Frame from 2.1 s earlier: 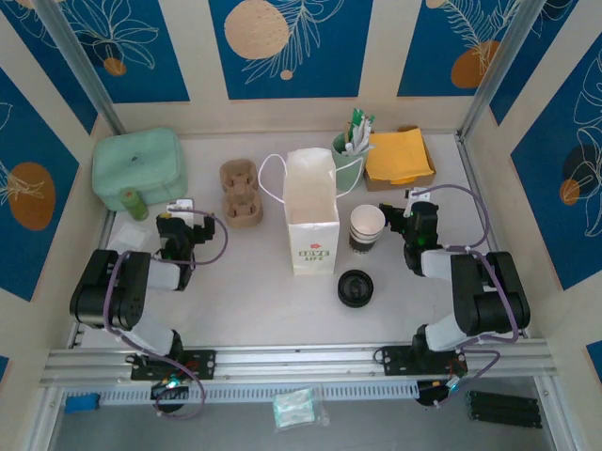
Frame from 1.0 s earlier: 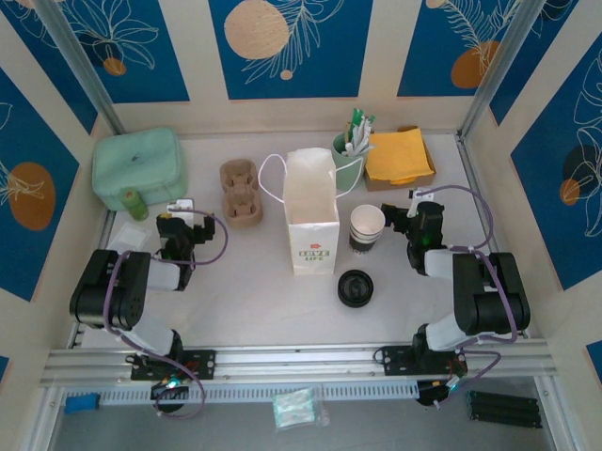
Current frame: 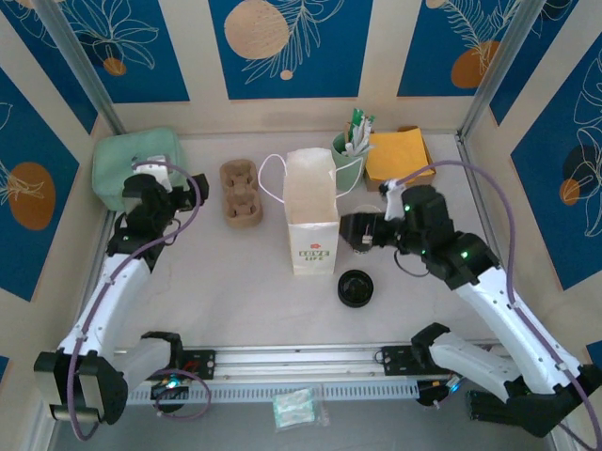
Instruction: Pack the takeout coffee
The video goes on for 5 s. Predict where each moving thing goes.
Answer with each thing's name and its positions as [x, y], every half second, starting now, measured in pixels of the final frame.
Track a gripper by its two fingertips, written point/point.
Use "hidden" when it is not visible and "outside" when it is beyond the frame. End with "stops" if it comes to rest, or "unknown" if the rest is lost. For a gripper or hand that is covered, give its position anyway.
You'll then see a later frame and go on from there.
white paper bag: [311, 210] [309, 210] [300, 185] [291, 170] stops
brown paper cup: [367, 224] [367, 224] hidden hidden hidden hidden [360, 214] [361, 210] [361, 206] stops
stack of black paper cups: [365, 232] [365, 232] [364, 232] [357, 225] [357, 224] [358, 224] [358, 224] [358, 221] stops
robot's left gripper: [165, 182]/[199, 177] [171, 190]/[205, 184] [172, 189]/[205, 184] [173, 190]/[206, 184] [175, 192]/[208, 186] [196, 198]/[227, 197] [238, 224]/[268, 231] [258, 225]/[287, 233] [261, 228]/[290, 236] stops
robot's right gripper: [344, 220]/[375, 218] [321, 266]/[354, 256] [315, 236]/[346, 232] [304, 217]/[333, 214] [299, 219]/[328, 214] [342, 200]/[372, 202] [372, 207]/[390, 212] [375, 212]/[382, 214] [379, 207]/[379, 207] stops

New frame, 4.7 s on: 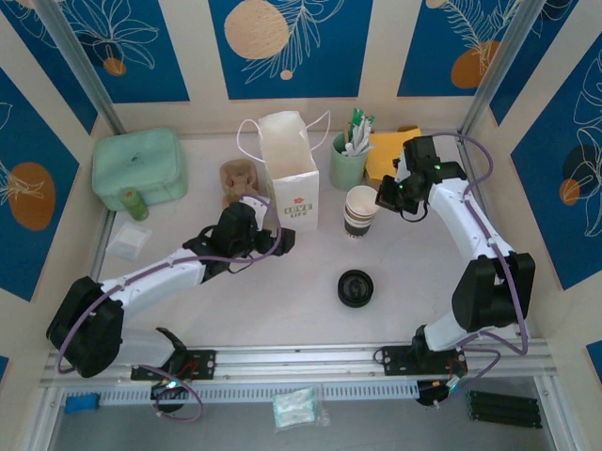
robot's left gripper: [262, 226]/[291, 234] [265, 223]/[294, 230] [269, 222]/[297, 228] [271, 222]/[300, 227] [286, 222]/[313, 227] [290, 223]/[318, 228] [290, 223]/[318, 227] [290, 223]/[318, 227] [292, 221]/[319, 226] [305, 223]/[332, 222] [315, 216]/[339, 208]
robot's right gripper: [381, 204]/[382, 204] [381, 204]/[381, 204] [381, 199]/[381, 199] [379, 205]/[379, 205] [379, 204]/[381, 204] [378, 200]/[387, 203] [367, 197]/[377, 199] [370, 199]/[373, 199] [375, 194]/[375, 194] stops

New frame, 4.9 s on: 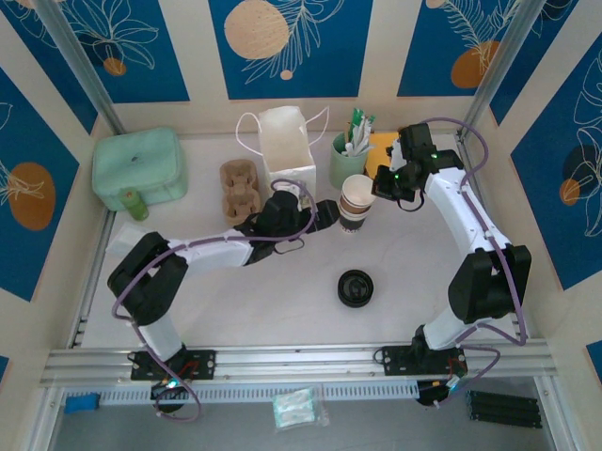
stack of black paper cups: [354, 211] [353, 211] [353, 211] [353, 211] [351, 208] [349, 208] [343, 209] [336, 208] [341, 208] stops
robot's left gripper: [314, 218]/[337, 210] [319, 215]/[341, 205] [322, 212]/[344, 202] [323, 211]/[345, 201] [322, 210]/[343, 199] [320, 216]/[342, 206] [319, 212]/[342, 203] [316, 208]/[341, 201] [313, 207]/[338, 201] stops
robot's right gripper: [377, 193]/[377, 193] [377, 192]/[377, 192] [376, 193]/[376, 193] [375, 193]/[376, 193] [375, 189]/[375, 189] [373, 191]/[373, 191] [372, 194]/[372, 194] [363, 194]/[364, 194] stops

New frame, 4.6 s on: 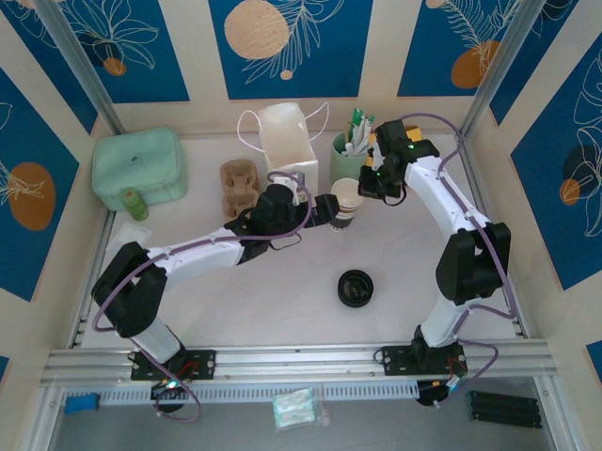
brown paper cup: [347, 196] [350, 197] [352, 198] [355, 199] [355, 200] [356, 200] [355, 201] [352, 203] [353, 202] [359, 198] [361, 196]
stack of black paper cups: [343, 208] [346, 208] [349, 209] [352, 210] [352, 210] [353, 210] [351, 211] [349, 212] [350, 211] [356, 208] [356, 207]
robot's left gripper: [312, 209]/[337, 203] [311, 210]/[337, 204] [310, 212]/[336, 206] [305, 214]/[330, 208] [295, 214]/[319, 207] [293, 214]/[318, 207] [293, 214]/[318, 208] [296, 217]/[321, 211] stops
robot's right gripper: [366, 195]/[366, 195] [367, 196]/[368, 196] [368, 198]/[376, 199] [351, 188]/[364, 188] [340, 201]/[351, 198] [345, 201]/[347, 200] [346, 194]/[347, 194] [347, 196]/[347, 195] [343, 202]/[343, 202] [346, 198]/[346, 198] [352, 196]/[352, 196]

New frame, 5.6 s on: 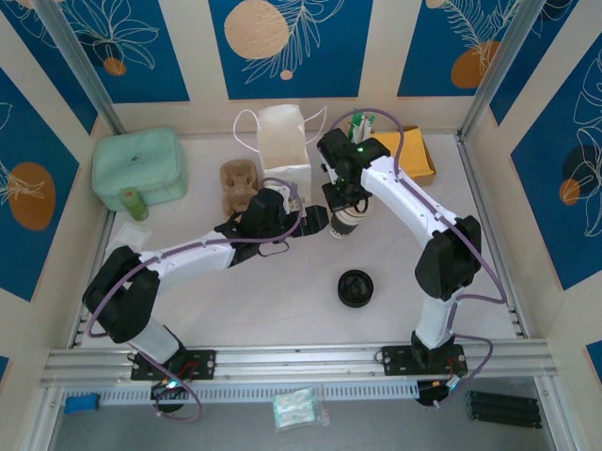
stack of black paper cups: [346, 216] [353, 215] [354, 215] [354, 215] [352, 214] [357, 207] [355, 216] [354, 217] [354, 217] [353, 215] [352, 211]
robot's left gripper: [301, 221]/[326, 215] [301, 222]/[326, 216] [301, 221]/[326, 216] [302, 221]/[327, 215] [302, 221]/[327, 215] [303, 223]/[327, 217] [307, 221]/[333, 216] [312, 227]/[339, 224] [319, 223]/[344, 218] [322, 220]/[346, 214] [318, 228]/[343, 222]
robot's right gripper: [345, 204]/[345, 204] [343, 206]/[355, 202] [372, 199]/[383, 198] [368, 202]/[376, 201] [371, 201]/[372, 201] [377, 194]/[378, 194] [376, 205]/[377, 205] [375, 206]/[375, 206] [374, 206]/[374, 206] [373, 206]/[374, 206] [369, 200]/[370, 200]

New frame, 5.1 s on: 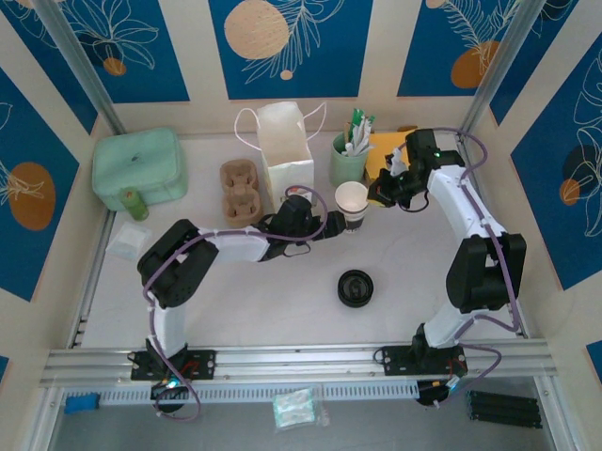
brown paper cup: [352, 199] [352, 198] [356, 181] [339, 211] [322, 240] [312, 258] stops
robot's left gripper: [318, 229]/[343, 222] [316, 231]/[342, 225] [317, 226]/[342, 222] [302, 225]/[328, 225] [264, 240]/[293, 238] [263, 242]/[292, 239] [265, 242]/[294, 239] [267, 226]/[296, 216] [260, 204]/[287, 180] [272, 205]/[299, 176] [275, 204]/[302, 176]
robot's right gripper: [369, 200]/[369, 200] [370, 201]/[370, 201] [375, 185]/[375, 185] [373, 186]/[373, 186] [339, 249]/[340, 249] [328, 253]/[329, 253] [325, 255]/[331, 256] [334, 258]/[345, 258] [340, 294]/[355, 290] [343, 296]/[356, 292] [346, 294]/[356, 290]

